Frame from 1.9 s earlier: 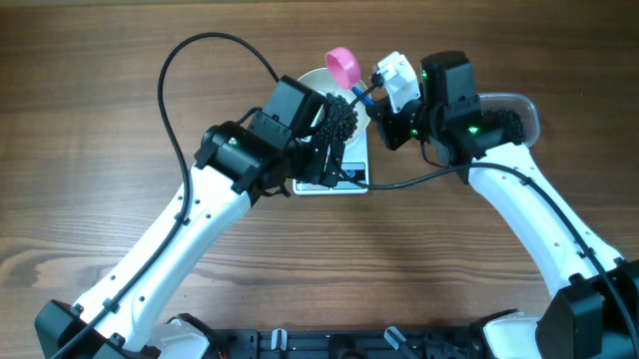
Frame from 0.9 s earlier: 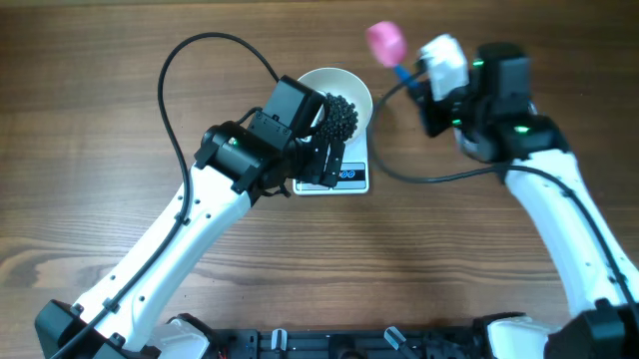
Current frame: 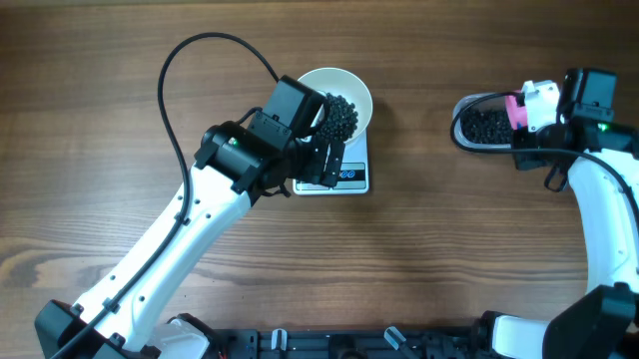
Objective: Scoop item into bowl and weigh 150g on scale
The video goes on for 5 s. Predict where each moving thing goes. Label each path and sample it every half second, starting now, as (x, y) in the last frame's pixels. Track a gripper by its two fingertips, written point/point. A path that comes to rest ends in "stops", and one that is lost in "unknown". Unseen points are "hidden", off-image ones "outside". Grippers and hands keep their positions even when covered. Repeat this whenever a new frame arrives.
pink scoop with blue handle: (517, 117) (505, 124) (495, 123) (489, 123) (487, 124) (484, 122) (487, 120) (490, 116) (499, 111) (496, 80) (422, 71)
right gripper: (514, 136)/(521, 136) (501, 145)/(508, 144) (492, 147)/(498, 145) (486, 152)/(492, 149) (487, 154)/(492, 150) (484, 153)/(489, 149) (488, 151)/(493, 147) (494, 148)/(498, 144) (502, 144)/(506, 141) (501, 118)/(504, 121) (432, 108)/(436, 109)

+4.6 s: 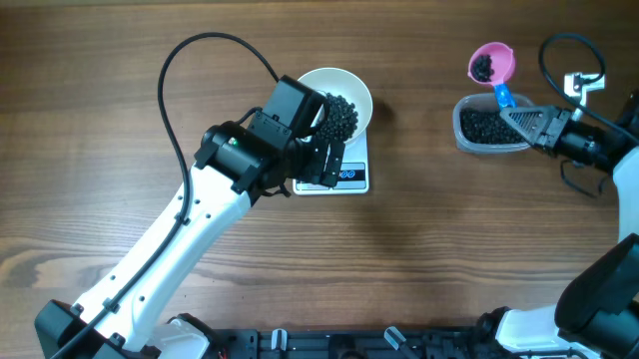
pink scoop with blue handle: (495, 73) (403, 70) (351, 80) (349, 87) (349, 89) (348, 90) (352, 87) (348, 86) (345, 86) (352, 84) (355, 81)
right gripper: (500, 112)/(503, 116) (415, 107)/(419, 107) (367, 115)/(371, 112) (366, 121)/(370, 117) (366, 123)/(371, 118) (366, 124)/(371, 119) (370, 121)/(375, 117) (367, 120)/(372, 116) (364, 119)/(369, 115) (371, 118)/(376, 114) (371, 116)/(376, 112)

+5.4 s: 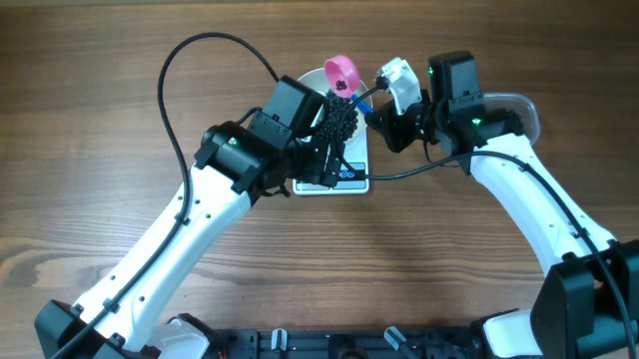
pink scoop with blue handle: (347, 83) (354, 81) (348, 83) (338, 86) (339, 85) (353, 89) (412, 98) (471, 108) (512, 114) (512, 119) (500, 124)
right gripper: (364, 118)/(369, 114) (370, 116)/(375, 112) (365, 118)/(370, 114) (358, 120)/(363, 115) (360, 119)/(365, 114) (372, 121)/(377, 116) (425, 128)/(431, 124) (478, 135)/(484, 132) (513, 137)/(519, 136) (511, 138)/(517, 137) (502, 147)/(508, 145)

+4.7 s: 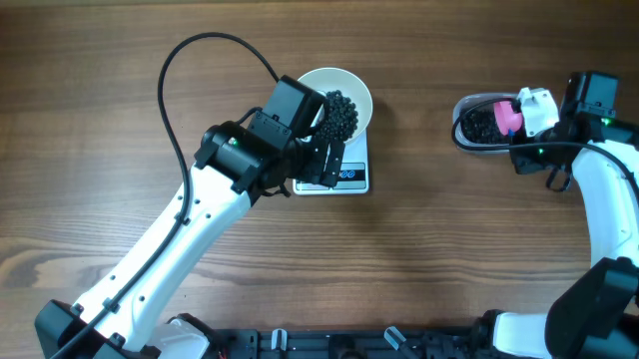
pink scoop with blue handle: (508, 122) (495, 126) (482, 126) (480, 125) (487, 123) (496, 122) (500, 114) (487, 88) (387, 74) (362, 83) (352, 88)
right gripper: (508, 140)/(514, 139) (498, 152)/(504, 149) (485, 157)/(491, 153) (484, 158)/(489, 154) (491, 156)/(496, 152) (500, 154)/(505, 150) (505, 148)/(509, 145) (494, 126)/(497, 130) (404, 110)/(408, 109) (377, 119)/(382, 115) (371, 123)/(376, 118)

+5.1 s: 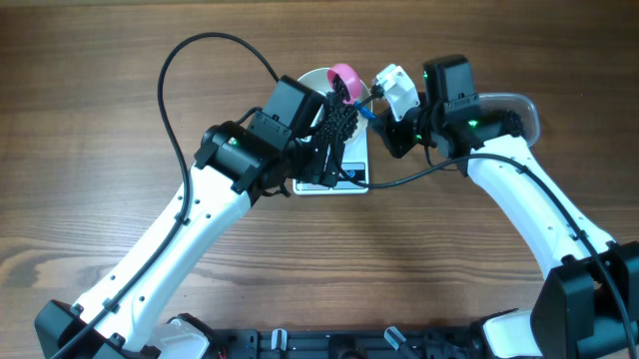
pink scoop with blue handle: (350, 89) (351, 88) (351, 87) (350, 81) (353, 81) (350, 81) (344, 84) (425, 39) (467, 71) (500, 122) (491, 124)
right gripper: (370, 124)/(375, 119) (371, 123)/(376, 118) (372, 122)/(377, 117) (374, 117)/(379, 112) (375, 117)/(380, 112) (374, 115)/(379, 110) (372, 113)/(376, 108) (437, 84)/(444, 81) (473, 108)/(480, 106) (502, 146)/(508, 144) (494, 150)/(500, 147)

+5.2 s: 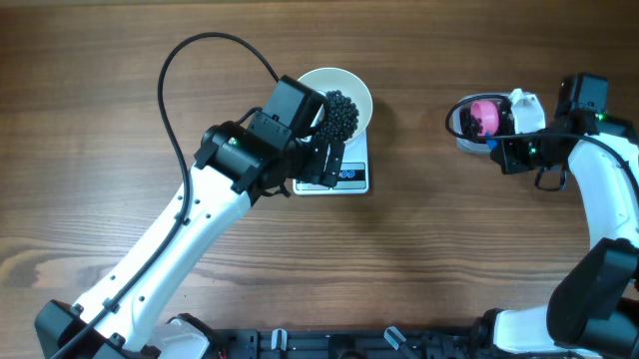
pink scoop with blue handle: (486, 124) (482, 127) (483, 125) (485, 123) (499, 118) (491, 92) (465, 74) (422, 78) (378, 82) (352, 85) (352, 85)
right gripper: (489, 153)/(495, 150) (485, 159)/(491, 155) (489, 156)/(495, 152) (491, 154)/(496, 150) (503, 150)/(507, 147) (496, 129)/(500, 129) (473, 115)/(477, 117) (435, 117)/(440, 116) (397, 119)/(402, 116) (374, 121)/(379, 116) (374, 121)/(379, 116)

